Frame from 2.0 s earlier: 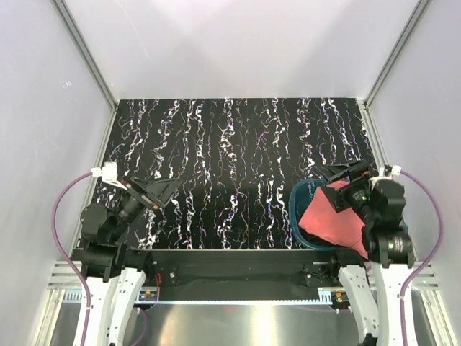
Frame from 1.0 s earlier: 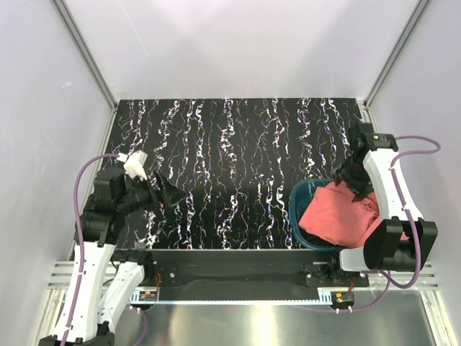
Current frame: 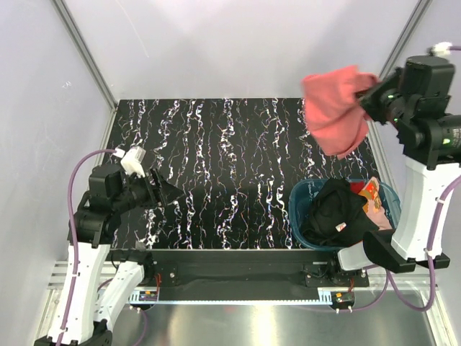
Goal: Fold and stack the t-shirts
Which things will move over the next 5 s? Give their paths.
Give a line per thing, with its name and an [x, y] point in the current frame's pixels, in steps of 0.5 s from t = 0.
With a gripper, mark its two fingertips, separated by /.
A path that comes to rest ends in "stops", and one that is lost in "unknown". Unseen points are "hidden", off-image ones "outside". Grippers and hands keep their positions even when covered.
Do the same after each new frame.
coral red t-shirt: [336, 110] [237, 188] [231, 193] [228, 191] [219, 186] [209, 182] [205, 180] [206, 179] [208, 176] [236, 148] [298, 132]
robot's left gripper: [169, 192]/[183, 191] [152, 187]/[171, 184] [190, 203]/[206, 198] [227, 191]/[239, 186] [234, 184]/[234, 184] [203, 169]/[203, 169] [202, 190]/[202, 190] [202, 190]/[202, 190] [200, 189]/[201, 189] [180, 182]/[203, 178] [188, 160]/[208, 163]
robot's right gripper: [357, 97]/[357, 97] [236, 162]/[258, 170] [249, 178]/[267, 180] [266, 171]/[280, 173] [261, 180]/[278, 181] [253, 186]/[269, 188] [240, 187]/[251, 189] [240, 190]/[245, 191] [245, 169]/[245, 169] [276, 65]/[276, 65] [288, 9]/[288, 9]

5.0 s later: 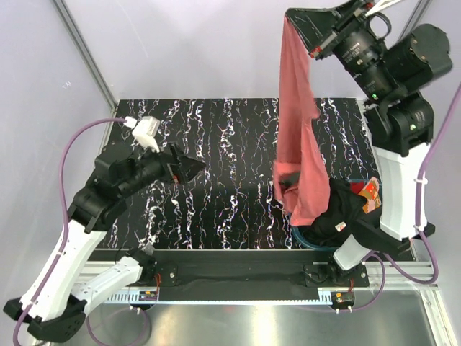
coral red t-shirt: [300, 133] [265, 118] [261, 109] [276, 116] [273, 119] [263, 123] [206, 103] [204, 133] [212, 175] [215, 187] [215, 187]
robot's left gripper: [186, 160]/[206, 163] [237, 168]/[258, 179] [238, 155]/[261, 165] [227, 156]/[251, 168] [258, 154]/[268, 163] [222, 139]/[222, 139] [152, 55]/[152, 55] [139, 114]/[139, 114] [149, 198]/[163, 190] [166, 176]/[182, 170] [177, 175]/[192, 171]
robot's right gripper: [289, 9]/[289, 9] outside outside outside outside [293, 2]/[293, 2] outside [268, 36]/[268, 36] [273, 192]/[273, 192] [258, 170]/[271, 174] [222, 161]/[232, 161]

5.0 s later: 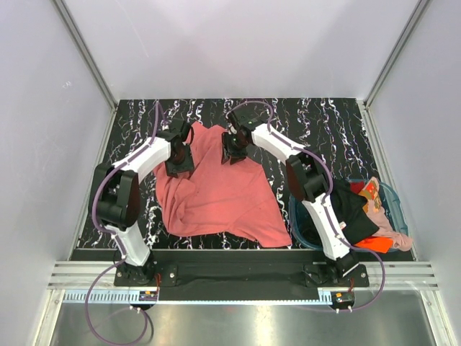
coral red t-shirt: [215, 187] [217, 185] [240, 161] [234, 163] [228, 166] stops
robot's left gripper: [178, 176]/[189, 174] [180, 182]/[181, 181] [173, 140]/[173, 140] [127, 195]/[146, 181] [163, 176]/[173, 169] [167, 189]/[170, 187] [149, 210]/[160, 203] [157, 200]/[164, 195] [161, 200]/[167, 195] stops
robot's right gripper: [223, 163]/[231, 164] [227, 158]/[234, 158] [266, 144]/[270, 145] [268, 150]/[275, 151] [251, 154]/[260, 154] [252, 155]/[261, 156] [249, 161]/[257, 162] [251, 169]/[259, 170] stops

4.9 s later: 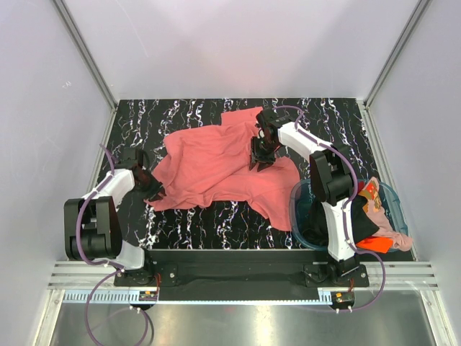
coral red t-shirt: [226, 167] [225, 168] [221, 171] [213, 174] [213, 172] [213, 166] [213, 164] [213, 164] [210, 164] stops
robot's left gripper: [162, 197]/[165, 194] [161, 196]/[161, 196] [109, 183]/[109, 183] [120, 190]/[120, 190] [129, 185]/[129, 185] [136, 188]/[136, 188] [134, 184]/[134, 184] [128, 186]/[128, 186] stops
robot's right gripper: [251, 170]/[258, 170] [251, 170]/[258, 171] [261, 188]/[269, 188] [248, 224]/[259, 222] [247, 224]/[255, 223] [256, 180]/[266, 179] [272, 195]/[280, 194] [255, 196]/[261, 195] [247, 203]/[255, 202] [258, 207]/[269, 206] [256, 207]/[263, 207]

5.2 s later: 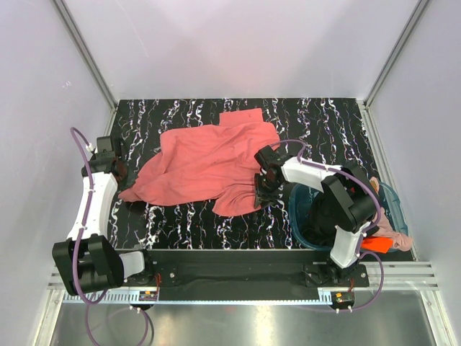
coral red t-shirt: [208, 164] [210, 161] [217, 145] [210, 115] [214, 98] [214, 109] [214, 114] [210, 108] [208, 102] [220, 90] [224, 100]
robot's left gripper: [130, 186]/[130, 186] [130, 185]/[130, 185] [117, 149]/[117, 149] [89, 72]/[89, 72] [78, 57]/[78, 57] [41, 7]/[41, 7] [68, 44]/[68, 44] [49, 18]/[49, 18] [65, 58]/[65, 58] [92, 26]/[92, 26] outside
robot's right gripper: [256, 207]/[261, 208] [262, 204]/[262, 204] [303, 108]/[303, 108] [346, 27]/[346, 27] [346, 5]/[346, 5] outside outside outside [369, 14]/[369, 14] outside outside

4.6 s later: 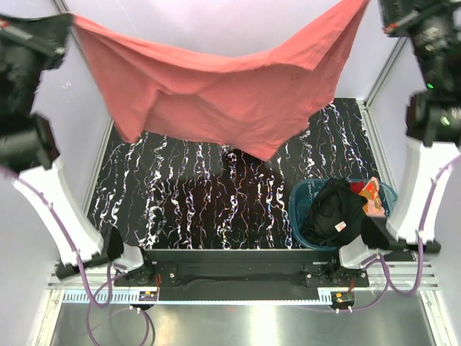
coral red t-shirt: [223, 87] [224, 105] [216, 78] [233, 100] [234, 94] [238, 122] [236, 118] [238, 131] [244, 162] [209, 173] [205, 174]
robot's left gripper: [68, 12]/[68, 12] outside [74, 16]/[74, 16] [56, 1]/[56, 1] [39, 17]/[39, 17] [42, 31]/[42, 31] [40, 28]/[40, 28] [48, 33]/[48, 33] [21, 38]/[21, 38] [79, 119]/[79, 119] [113, 151]/[113, 151]
robot's right gripper: outside outside outside outside outside outside outside outside outside [296, 39]/[296, 39] [260, 76]/[260, 76]

